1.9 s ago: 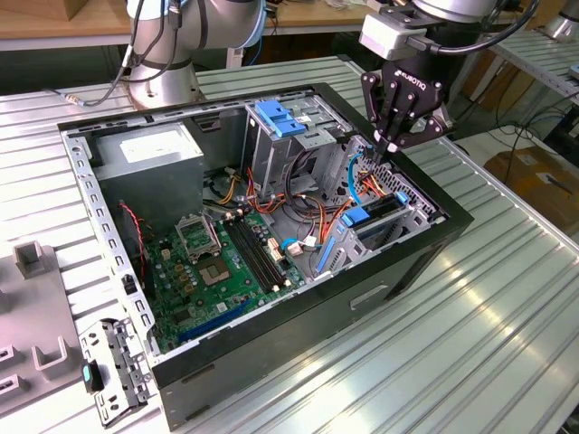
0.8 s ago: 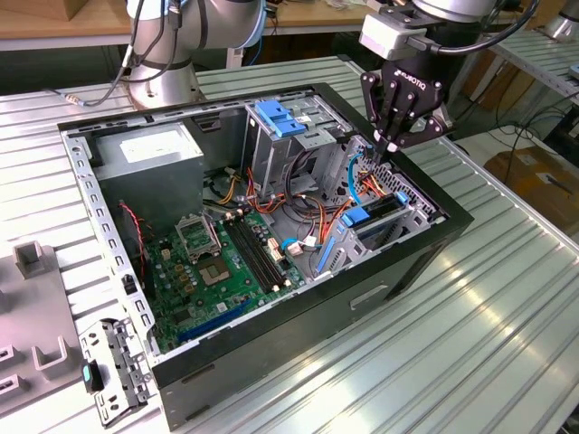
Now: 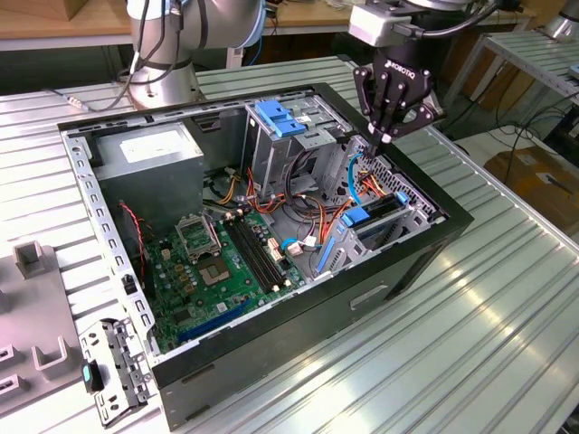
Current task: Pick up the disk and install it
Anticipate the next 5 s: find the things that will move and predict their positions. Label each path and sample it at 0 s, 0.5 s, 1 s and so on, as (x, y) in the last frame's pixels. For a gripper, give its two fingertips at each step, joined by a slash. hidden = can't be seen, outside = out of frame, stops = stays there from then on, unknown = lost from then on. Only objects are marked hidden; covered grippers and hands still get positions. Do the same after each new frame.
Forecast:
gripper: (377, 151)/(378, 151) (374, 148)/(375, 148) (370, 144)/(371, 144) (368, 143)/(369, 143) (368, 143)/(369, 143) (365, 141)/(372, 146) (366, 142)/(374, 147) stops

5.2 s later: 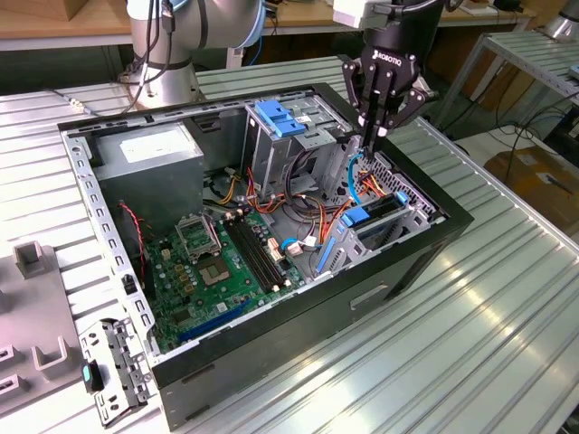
gripper: (368, 144)/(376, 149) (367, 144)/(374, 149) (364, 145)/(372, 149) (367, 145)/(374, 150) (365, 148)/(372, 152) (361, 150)/(368, 154) (360, 155)/(367, 159) (359, 160)/(366, 164) stops

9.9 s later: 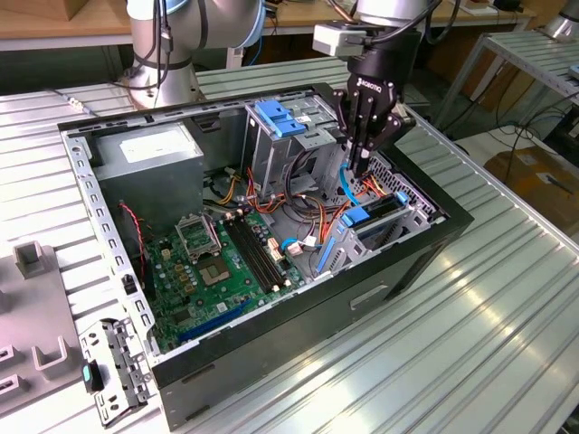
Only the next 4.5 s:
blue SATA cable: (346, 180) (348, 181) (349, 182) (350, 183) (351, 184) (353, 185) (355, 185) stops
gripper: (358, 168)/(361, 169) (358, 169)/(361, 171) (361, 172)/(364, 175) (369, 181)/(372, 183) (370, 183)/(373, 185) (371, 184)/(374, 187) (374, 186)/(377, 189) (377, 188)/(380, 191) (377, 191)/(380, 194) (377, 194)/(380, 198)

